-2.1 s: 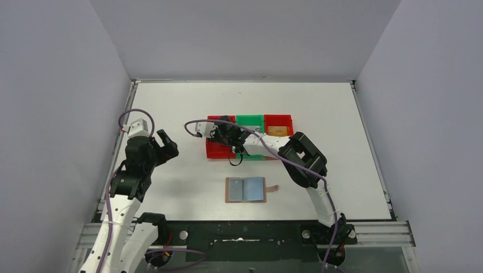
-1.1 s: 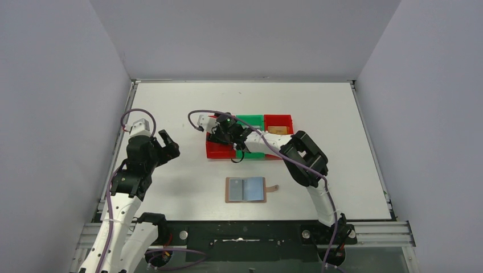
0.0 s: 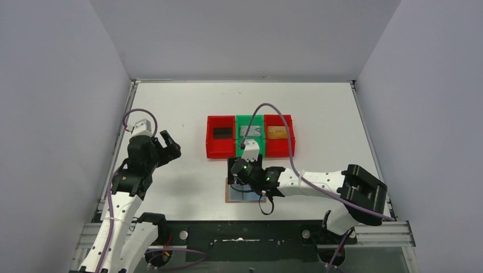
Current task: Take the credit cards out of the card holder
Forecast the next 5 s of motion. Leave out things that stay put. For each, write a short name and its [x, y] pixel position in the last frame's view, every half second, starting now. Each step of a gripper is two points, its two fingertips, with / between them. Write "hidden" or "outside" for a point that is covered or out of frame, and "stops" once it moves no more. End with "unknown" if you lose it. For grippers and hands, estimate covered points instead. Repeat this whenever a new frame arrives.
left gripper: [180, 154]/[165, 131] [180, 154]/[165, 131] [181, 154]/[165, 131] [190, 155]/[172, 135] [216, 167]/[197, 148] [237, 185]/[224, 163] [239, 187]/[227, 166] [240, 188]/[227, 167] [241, 188]/[228, 166] [247, 189]/[234, 166] [244, 183]/[229, 162]
right gripper: [230, 181]/[232, 164] [226, 192]/[228, 177] [224, 193]/[227, 179] [227, 191]/[232, 177] [235, 187]/[246, 173] [237, 187]/[253, 173] [240, 188]/[258, 173] [241, 187]/[260, 173] [241, 185]/[262, 172] [249, 178]/[271, 165] [255, 176]/[277, 163]

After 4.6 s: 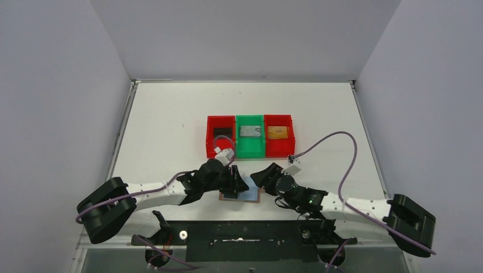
left gripper: [248, 189]/[235, 166] [243, 182]/[228, 162] [232, 179]/[217, 161] [222, 183]/[208, 164] [226, 188]/[214, 167] [226, 193]/[218, 170] [229, 193]/[222, 169] [232, 189]/[227, 165] [227, 192]/[223, 170] stops
right gripper: [251, 176]/[273, 164] [256, 176]/[277, 163] [249, 177]/[269, 163] [234, 183]/[250, 165] [234, 188]/[249, 169] [236, 188]/[252, 169] stops

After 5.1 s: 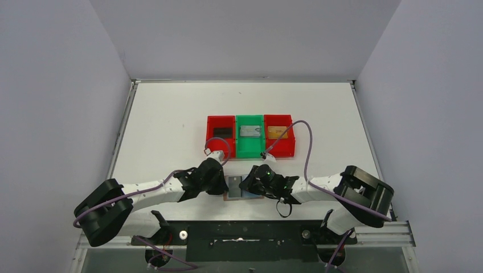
black credit card: [235, 187] [235, 188] [237, 189] [237, 189] [238, 189] [239, 189] [240, 189] [241, 189] [242, 189] [244, 189] [247, 189]
left gripper: [228, 190]/[223, 172] [228, 190]/[223, 172] [227, 190]/[223, 170] [236, 183]/[232, 166] [235, 185]/[237, 170] [236, 188]/[241, 172] [240, 189]/[245, 174] [244, 190]/[250, 175] [245, 190]/[252, 176] stops
right gripper: [239, 186]/[253, 167] [241, 186]/[258, 169] [243, 187]/[260, 169] [243, 187]/[260, 169] [245, 187]/[262, 169] [246, 188]/[263, 170] [247, 188]/[264, 171] [248, 189]/[265, 171] [249, 189]/[267, 171] [252, 189]/[270, 171] [254, 189]/[273, 172]

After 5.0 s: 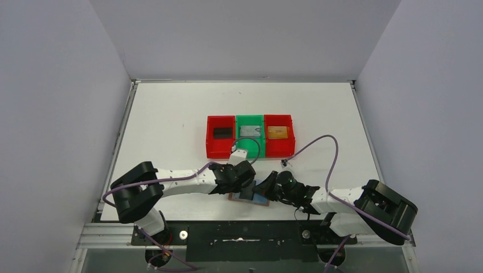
left gripper: [248, 189]/[255, 176] [243, 189]/[249, 175] [242, 189]/[241, 172] [241, 188]/[239, 171] [241, 188]/[239, 171] [241, 187]/[240, 172] stops

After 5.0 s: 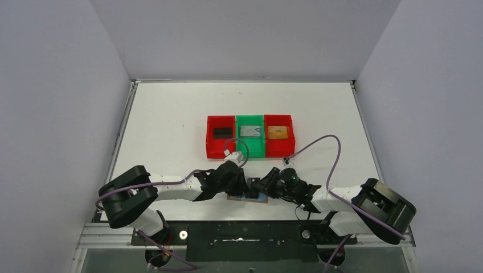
black credit card: [252, 188] [251, 187] [251, 187] [251, 187] [252, 186] [263, 177] [263, 165] [243, 143] [226, 132] hidden hidden
left gripper: [248, 192]/[243, 170] [245, 193]/[241, 172] [244, 193]/[241, 173] [244, 193]/[241, 173] [244, 193]/[240, 172] [239, 188]/[233, 166] [209, 166]/[198, 144] [187, 153]/[172, 130] [182, 154]/[166, 131] [177, 154]/[159, 132] [173, 155]/[153, 134]
right gripper: [257, 185]/[275, 168] [256, 184]/[274, 168] [257, 185]/[276, 170] [255, 184]/[273, 168] [257, 185]/[275, 169] [269, 178]/[290, 166] [268, 168]/[287, 157] [247, 148]/[256, 139] [224, 139]/[227, 130] [218, 139]/[223, 129] [217, 136]/[221, 126]

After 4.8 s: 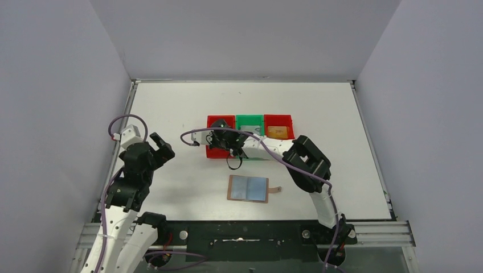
left gripper: [174, 155]/[154, 133] [172, 155]/[151, 134] [171, 155]/[149, 135] [173, 155]/[151, 135] [177, 156]/[157, 135] [181, 156]/[163, 134] [183, 156]/[166, 134] stops
right gripper: [217, 136]/[221, 126] [217, 136]/[221, 126] [217, 137]/[222, 127] [215, 142]/[222, 131] [220, 162]/[226, 149] [226, 182]/[230, 167] [226, 189]/[230, 173] [225, 189]/[228, 173] [222, 190]/[225, 176] [227, 190]/[231, 175] [233, 190]/[238, 175]

